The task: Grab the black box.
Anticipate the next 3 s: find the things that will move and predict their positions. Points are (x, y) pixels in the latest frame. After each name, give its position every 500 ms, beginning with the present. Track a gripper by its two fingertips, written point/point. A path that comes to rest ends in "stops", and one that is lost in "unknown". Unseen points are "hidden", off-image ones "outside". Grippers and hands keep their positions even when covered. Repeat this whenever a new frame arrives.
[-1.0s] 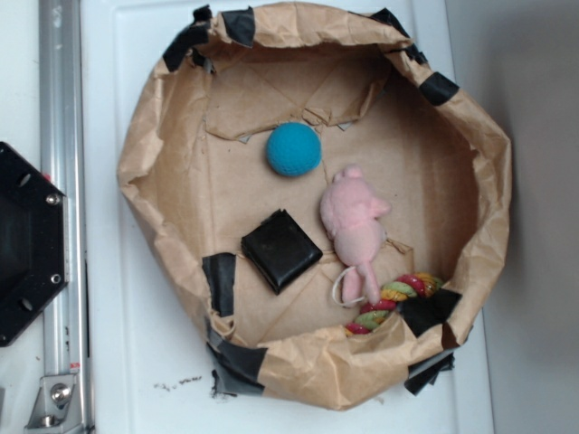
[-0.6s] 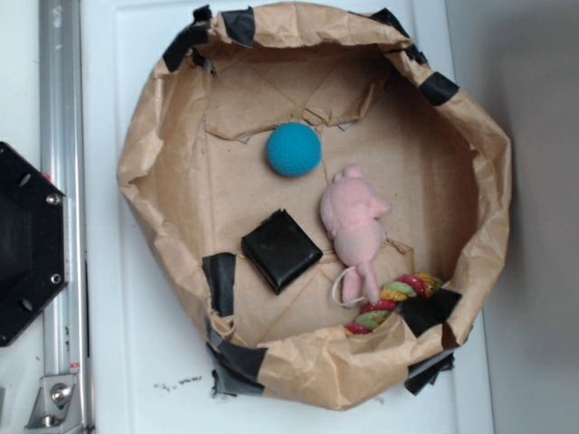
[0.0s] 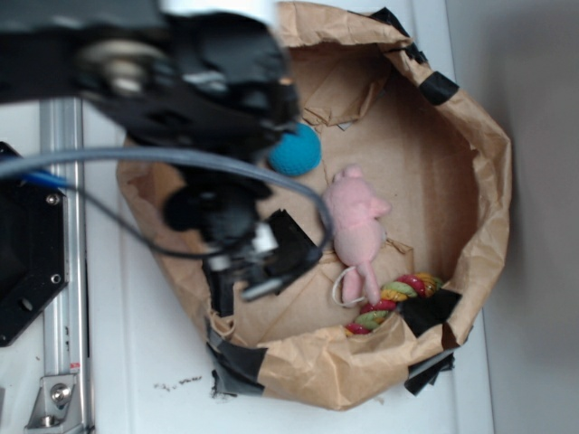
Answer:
black robot gripper: (260, 249)/(228, 181) (279, 251)/(243, 188) (295, 269)/(255, 203) (311, 287)/(270, 218) (318, 297)/(281, 231) (267, 271)/(273, 201) (266, 199)/(266, 127)

